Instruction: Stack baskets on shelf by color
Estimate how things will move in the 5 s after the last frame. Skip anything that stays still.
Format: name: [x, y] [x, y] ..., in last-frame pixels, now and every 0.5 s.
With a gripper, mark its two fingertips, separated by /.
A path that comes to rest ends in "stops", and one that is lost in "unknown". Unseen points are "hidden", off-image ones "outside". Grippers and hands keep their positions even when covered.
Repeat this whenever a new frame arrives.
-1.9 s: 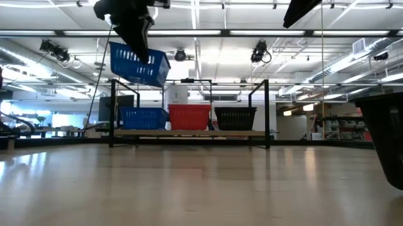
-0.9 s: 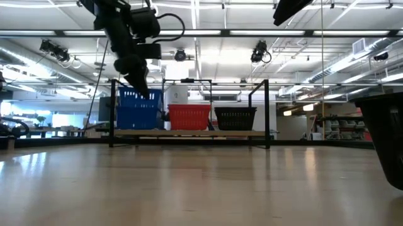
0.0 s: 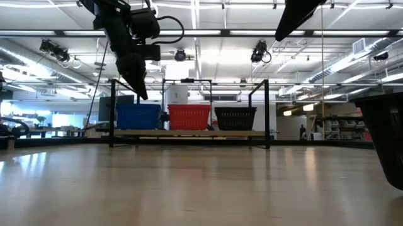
robot's left gripper: [147, 98]/[147, 98] [140, 103]/[139, 103] [141, 115]/[139, 117] [140, 115]/[140, 116] [145, 114]/[144, 114] [142, 115]/[141, 115] [139, 106]/[138, 108] [137, 69]/[135, 68] [64, 51]/[59, 45] outside outside
robot's right gripper: [278, 39]/[279, 42] [273, 42]/[275, 44] [270, 41]/[272, 44] [270, 41]/[272, 44] [270, 41]/[272, 44] [270, 41]/[272, 44] [271, 41]/[272, 44] [270, 40]/[272, 43] [274, 61]/[272, 68] [288, 85]/[283, 94] [298, 76]/[291, 89]

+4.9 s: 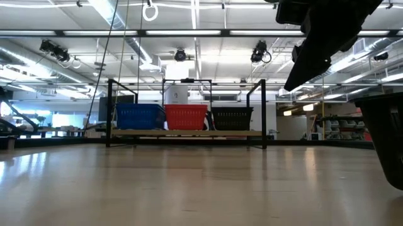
red plastic basket: hidden hidden hidden hidden [142, 65] [176, 75] [185, 88] [184, 91] [184, 91] [184, 101] [185, 114]
robot's left gripper: outside outside outside outside [123, 75]/[123, 75] [177, 78]/[177, 78] [184, 97]/[184, 97] [182, 98]/[182, 98] [182, 98]/[182, 99] [181, 98]/[181, 99] [183, 92]/[183, 94]
robot's right gripper: [295, 77]/[288, 90] [304, 74]/[295, 88] [296, 77]/[288, 89] [288, 77]/[283, 89] [285, 77]/[282, 89] [274, 82]/[272, 91] [270, 86]/[268, 92] [265, 88]/[264, 95] stops

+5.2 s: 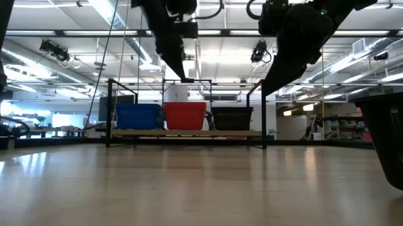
black plastic basket: [392, 139] [392, 139] [392, 139] [392, 139] [392, 139] [397, 134] [327, 136] [269, 138] [266, 138] [266, 138] [259, 126]
robot's left gripper: [185, 79]/[185, 79] [168, 87]/[165, 85] [174, 91]/[170, 88] [169, 84]/[161, 80] [167, 57]/[158, 50] [154, 37]/[145, 27] [149, 33]/[139, 22] [150, 34]/[140, 25] [146, 42]/[136, 34] [146, 42]/[136, 34] [144, 45]/[134, 37]
robot's right gripper: [265, 88]/[265, 95] [313, 99]/[309, 111] outside outside outside outside [315, 159]/[315, 157] [239, 136]/[240, 136] [240, 98]/[238, 99] [294, 73]/[283, 83] [289, 152]/[275, 147]

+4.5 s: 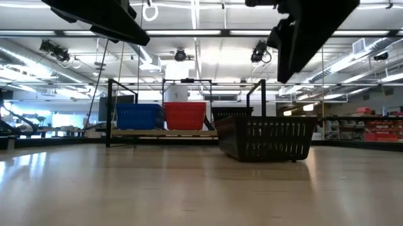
black plastic basket: [266, 138] [259, 126] [252, 114] [245, 103] [238, 92] [230, 82] [233, 87] stops
robot's left gripper: [146, 42]/[136, 34] [144, 45]/[134, 37] [143, 45]/[134, 38] [143, 45]/[134, 38] [144, 45]/[134, 38] [145, 43]/[136, 36] [145, 43]/[136, 36] [145, 43]/[136, 36] [146, 45]/[138, 38] [152, 46]/[146, 40] [155, 41]/[148, 35]
robot's right gripper: [294, 73]/[283, 83] [289, 152]/[275, 147] [276, 149]/[276, 148] [237, 78]/[236, 78] [226, 82]/[226, 82] [229, 91]/[229, 91] stops

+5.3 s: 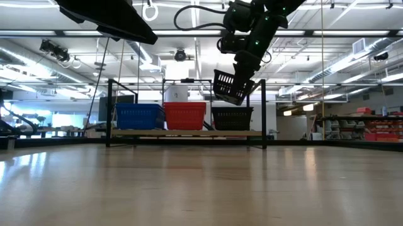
black plastic basket: [233, 87] [232, 88] [232, 106] [232, 116] stops
robot's left gripper: [154, 41]/[148, 35] [154, 41]/[148, 35] [155, 41]/[148, 35] [155, 41]/[148, 35] [153, 42]/[146, 35] [155, 45]/[148, 38] [114, 15]/outside outside outside stops
robot's right gripper: [231, 93]/[231, 93] [230, 93]/[230, 93] [231, 93]/[231, 93] [228, 91]/[229, 91] [225, 70]/[225, 74] [235, 45]/[234, 56] [265, 75]/[261, 86] [263, 62]/[256, 74] [265, 64]/[256, 74] stops

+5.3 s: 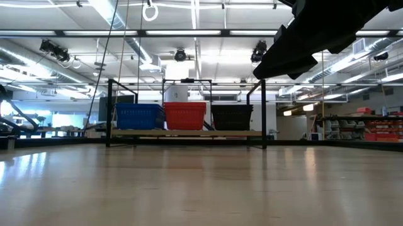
blue plastic basket: hidden [43, 68] [75, 63] [115, 57] [147, 59] [145, 84] [142, 94] [140, 106] [140, 113] stops
robot's left gripper: outside outside [96, 19]/[96, 19] [133, 16]/[133, 16] [137, 58]/[137, 58] [137, 84]/[136, 84] [135, 95]/[135, 95] [135, 96]/[134, 95] [137, 95]/[136, 95] [146, 72]/[146, 71] [162, 12]/[162, 10]
robot's right gripper: [267, 64]/[258, 76] [271, 63]/[261, 74] [270, 63]/[260, 74] [270, 66]/[259, 75] [257, 71]/[249, 79] [248, 76]/[243, 83] [247, 77]/[242, 83] [247, 77]/[242, 84] [248, 78]/[242, 84] [243, 80]/[239, 86] [217, 54]/[216, 61]

